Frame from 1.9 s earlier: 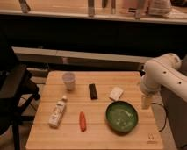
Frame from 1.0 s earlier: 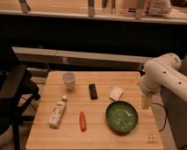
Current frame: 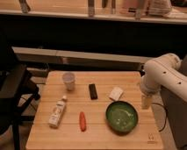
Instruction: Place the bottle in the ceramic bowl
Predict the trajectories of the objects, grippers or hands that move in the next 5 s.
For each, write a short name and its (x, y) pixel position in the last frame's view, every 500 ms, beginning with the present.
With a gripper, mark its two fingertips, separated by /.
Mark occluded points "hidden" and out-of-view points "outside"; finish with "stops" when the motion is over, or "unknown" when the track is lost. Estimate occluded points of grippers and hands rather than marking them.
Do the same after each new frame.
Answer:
robot's right gripper: (144, 108)/(139, 87) (133, 106)/(126, 85) (131, 105)/(121, 85) (121, 105)/(110, 86) (112, 105)/(99, 86) (107, 104)/(94, 87) (103, 105)/(88, 89) (99, 105)/(83, 90) (96, 106)/(79, 92) (92, 107)/(74, 94) (87, 107)/(68, 96)

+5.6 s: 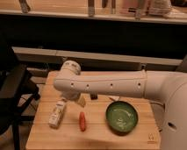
robot's right gripper: (83, 106)/(63, 97) (81, 105)/(61, 98) (79, 104)/(58, 98) (77, 103)/(57, 99) (76, 103)/(56, 99) (75, 103)/(54, 100) (72, 104)/(52, 102) (71, 105)/(50, 104) (69, 105)/(48, 106) (68, 107)/(49, 108) (70, 109)/(50, 109)

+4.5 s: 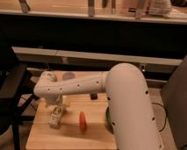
white plastic bottle: (58, 113) (58, 113) (58, 113) (58, 113) (59, 113) (60, 112) (62, 111) (64, 110) (66, 109) (68, 106) (73, 104)
robot's right gripper: (68, 107)/(49, 108) (70, 109)/(50, 109) (71, 110)/(52, 110) (72, 110)/(53, 111) (72, 111)/(54, 111) (69, 112)/(58, 112) (65, 111)/(63, 111) (65, 110)/(64, 110) (67, 109)/(66, 109) (70, 106)/(69, 106) (75, 104)/(74, 104)

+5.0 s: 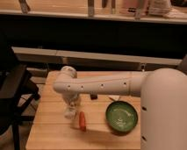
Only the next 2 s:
white plastic bottle: (73, 104) (80, 102) (87, 100) (94, 98) (103, 100)
robot's right gripper: (75, 104)/(74, 104) (79, 102)/(78, 101) (86, 99)/(85, 99) (94, 99)/(93, 98) (102, 100)/(100, 100)

